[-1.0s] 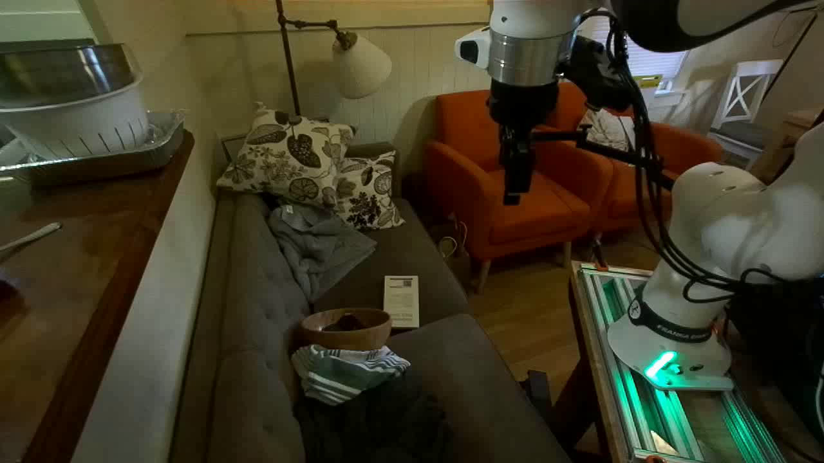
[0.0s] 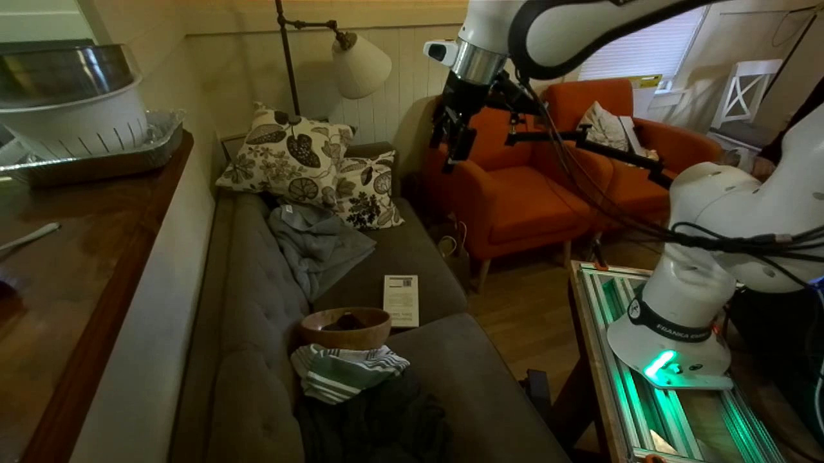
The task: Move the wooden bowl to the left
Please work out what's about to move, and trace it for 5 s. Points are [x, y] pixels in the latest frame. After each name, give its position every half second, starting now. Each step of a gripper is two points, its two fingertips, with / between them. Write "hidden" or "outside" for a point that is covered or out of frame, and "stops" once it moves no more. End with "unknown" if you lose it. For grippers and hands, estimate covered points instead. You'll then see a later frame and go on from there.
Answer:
gripper: [433, 148]/[445, 171] [416, 187]/[428, 203] [411, 189]/[425, 204] [380, 217]/[402, 225] [365, 256]/[390, 256] [356, 263]/[378, 263] [351, 304]/[366, 303] [357, 313]/[364, 312] [360, 319]/[361, 319] [356, 318]/[356, 315] [344, 318]/[339, 322]

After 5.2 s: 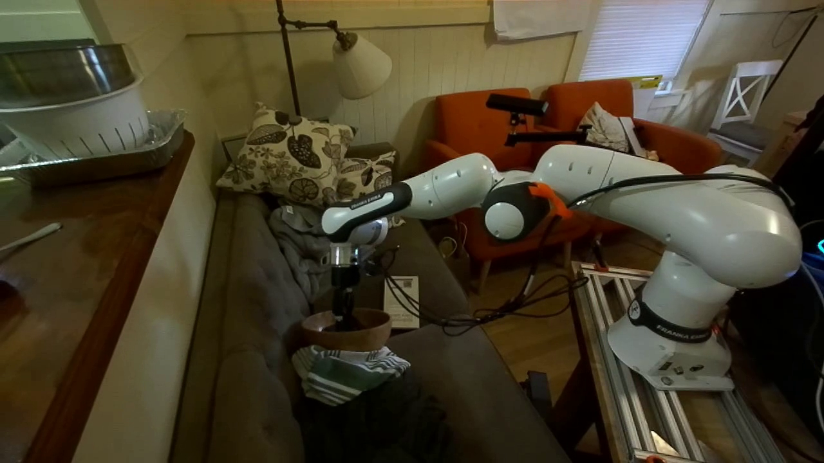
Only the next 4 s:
wooden bowl: [346, 329] [346, 329] [349, 329] [352, 329] [351, 335] [346, 359] [354, 405] [370, 438] [373, 437]
gripper: [350, 324]/[342, 329] [355, 332]/[347, 337] [355, 335]/[352, 337] [350, 331]/[348, 333] [337, 334]/[336, 336] [337, 371]/[336, 375] [351, 437]/[352, 442] outside [365, 394]/[377, 423]

